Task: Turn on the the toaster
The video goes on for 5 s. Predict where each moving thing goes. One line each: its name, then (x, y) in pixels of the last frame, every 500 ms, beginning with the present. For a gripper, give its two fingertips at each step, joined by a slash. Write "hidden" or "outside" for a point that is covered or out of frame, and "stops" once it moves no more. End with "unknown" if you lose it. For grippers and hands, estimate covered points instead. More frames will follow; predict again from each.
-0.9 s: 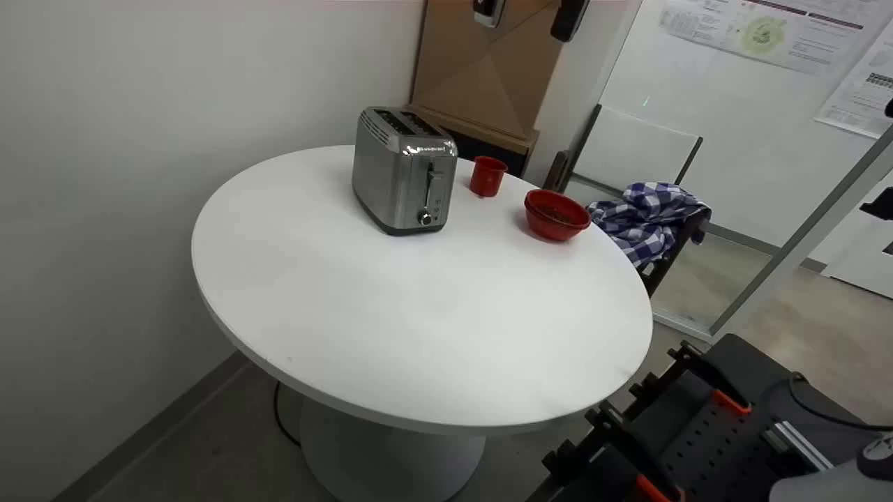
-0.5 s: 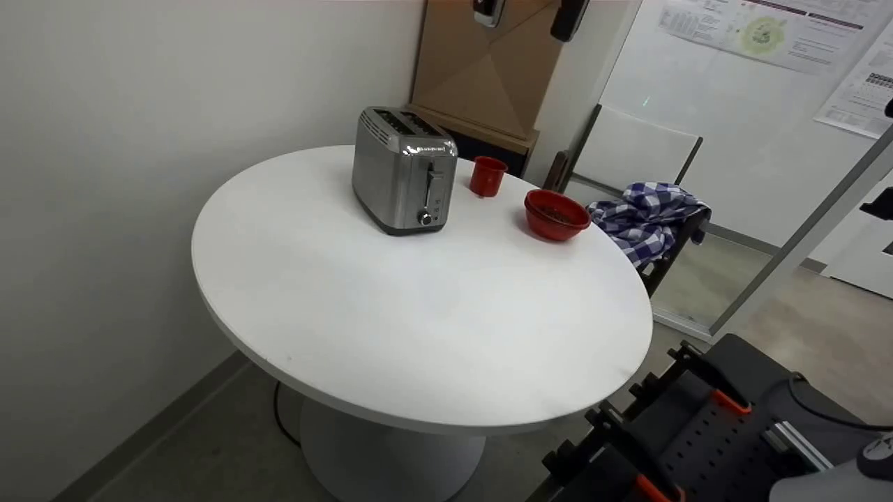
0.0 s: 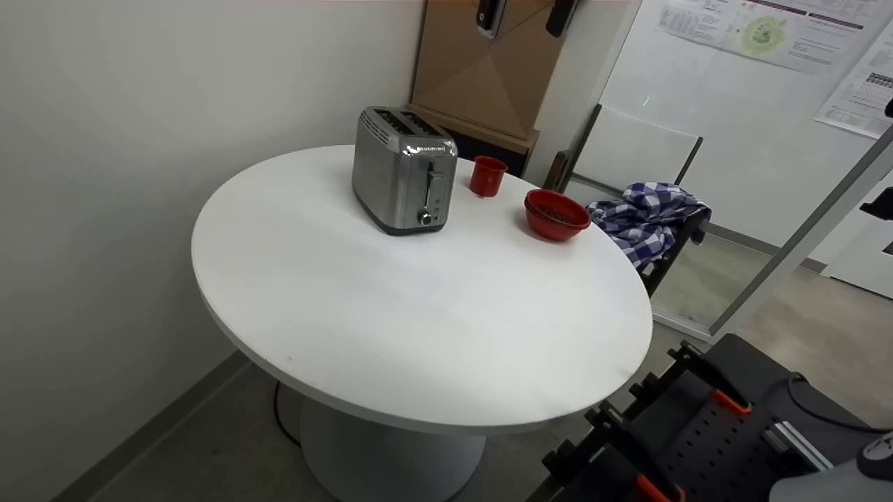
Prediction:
toaster lever: (435, 173) (435, 173) (435, 173) (435, 173) (435, 174) (434, 181) (432, 194) (432, 202) stops
gripper: (550, 33)/(488, 34) (540, 53)/(488, 63) (484, 98)/(462, 104) (447, 128)/(447, 129) (435, 159)/(434, 159) (437, 175)/(437, 175) (432, 191)/(431, 191) (428, 201)/(427, 202) (434, 206)/(417, 210) (470, 172)/(427, 179) (496, 132)/(446, 136)

